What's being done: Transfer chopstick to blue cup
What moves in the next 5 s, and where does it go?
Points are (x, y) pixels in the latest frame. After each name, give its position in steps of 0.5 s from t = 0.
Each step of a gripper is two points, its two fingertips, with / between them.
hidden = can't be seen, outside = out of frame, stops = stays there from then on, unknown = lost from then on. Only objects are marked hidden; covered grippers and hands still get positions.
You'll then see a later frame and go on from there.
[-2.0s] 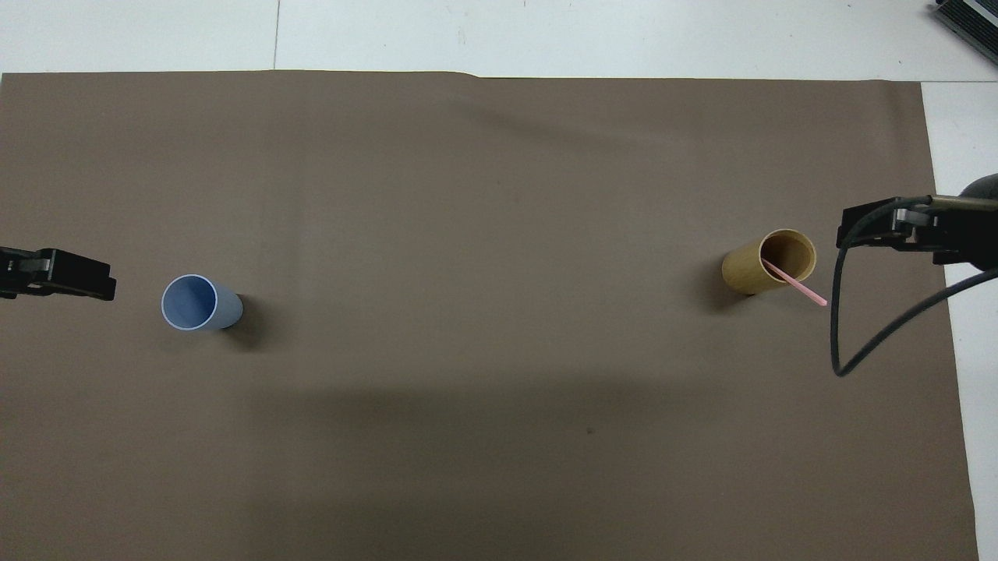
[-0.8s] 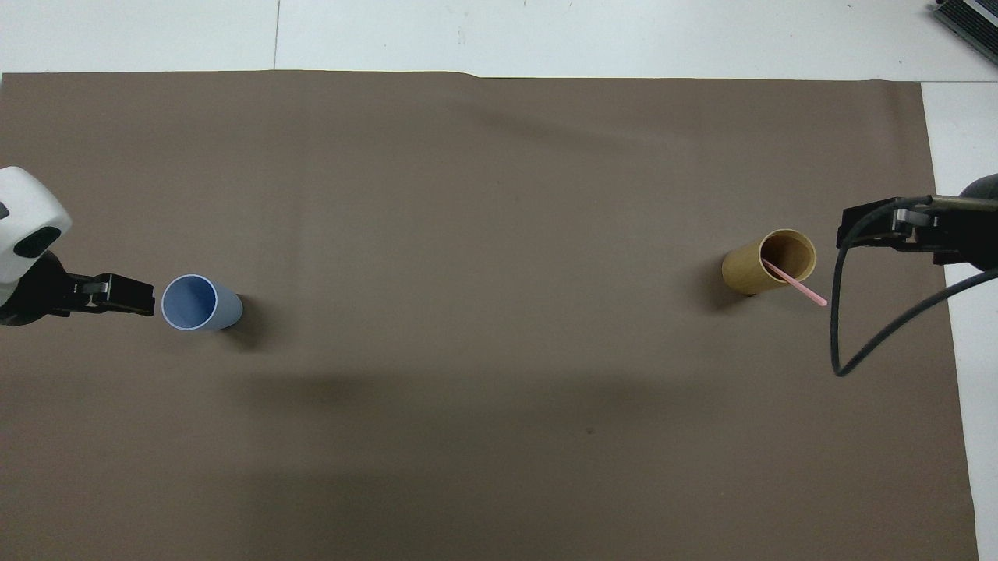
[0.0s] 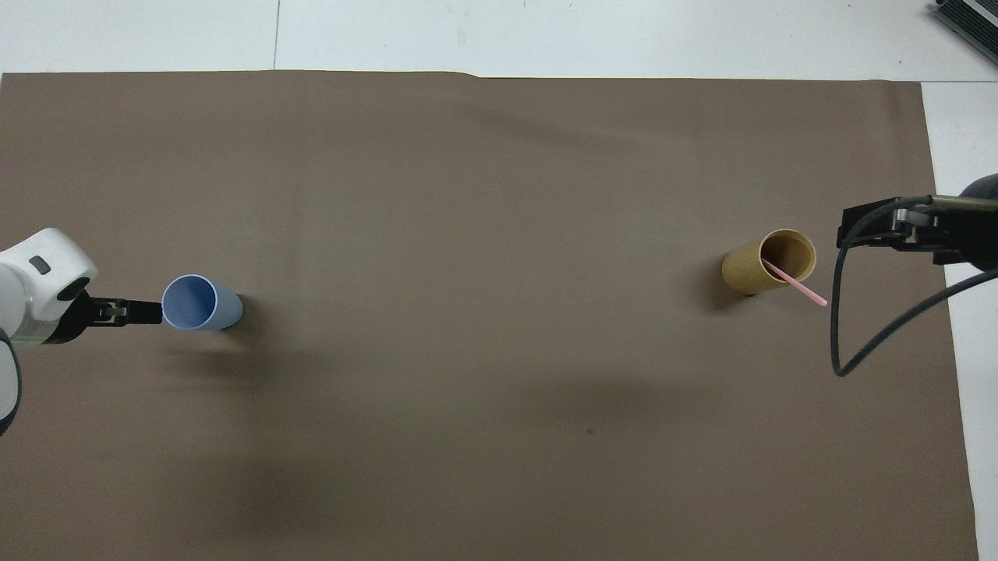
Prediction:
blue cup: (201, 304) (201, 304) (201, 304) (202, 304) (236, 302) (394, 289) (431, 284) (426, 290) stops
robot's left gripper: (153, 314)/(87, 315) (171, 309)/(108, 309) (176, 307)/(137, 308) (178, 306)/(162, 307) (203, 303)/(200, 303) (380, 292)/(377, 292) (408, 286)/(405, 287) (401, 292)/(398, 292) (408, 292)/(388, 295) (415, 274)/(354, 284) (253, 248)/(175, 250)

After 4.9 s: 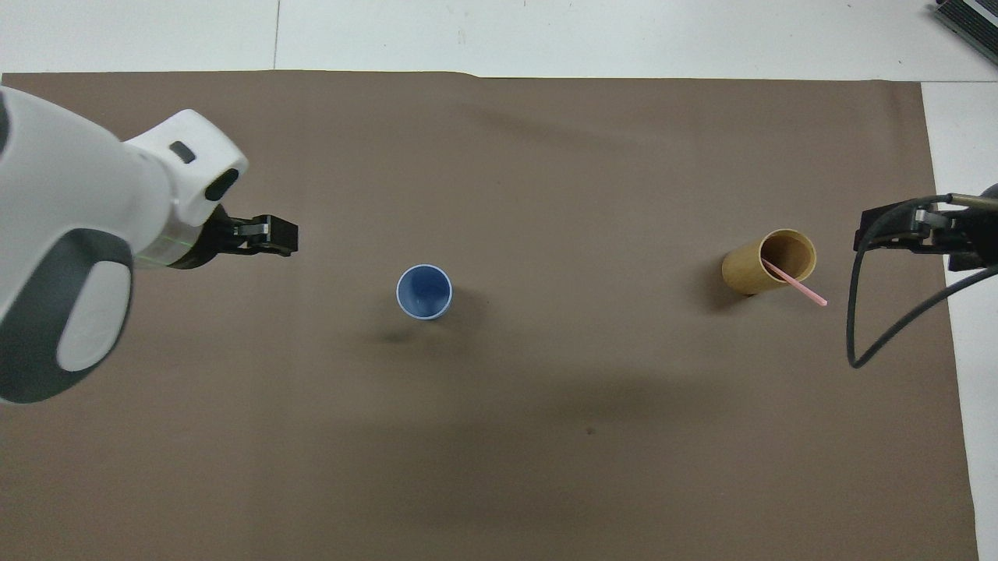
pink chopstick: (789, 279) (789, 279) (789, 279) (789, 279) (792, 277) (802, 272) (813, 267) (799, 284) (693, 285) (613, 270) hidden
robot's left gripper: (278, 246)/(201, 250) (143, 255)/(58, 252) (118, 271)/(29, 268) (87, 276)/outside (79, 276)/outside (106, 282)/(15, 278) (138, 289)/(48, 281) (131, 289)/(40, 282) (115, 287)/(23, 283) stops
robot's right gripper: (950, 259)/(861, 242) (917, 270)/(837, 252) (869, 296)/(799, 280) (847, 308)/(794, 297) (824, 299)/(817, 298) (830, 289)/(823, 288) (856, 294)/(849, 293) (854, 312)/(846, 310) (732, 314)/(725, 310) (608, 291)/(602, 285) (449, 282)/(444, 275)

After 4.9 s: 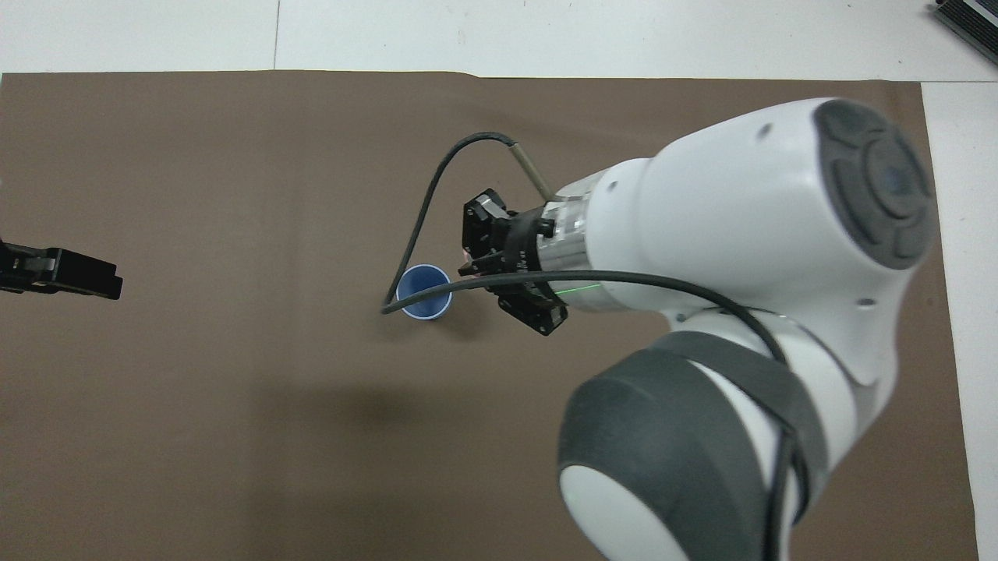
robot's right gripper: (470, 278)/(466, 271) (407, 306)/(403, 300) (419, 324)/(415, 318) (425, 311)/(421, 305) (424, 313)/(415, 298) (443, 315)/(411, 265) (487, 303)/(441, 249) (672, 281)/(601, 247) (760, 271)/(678, 249) (866, 242)/(781, 229) (901, 252)/(812, 241)

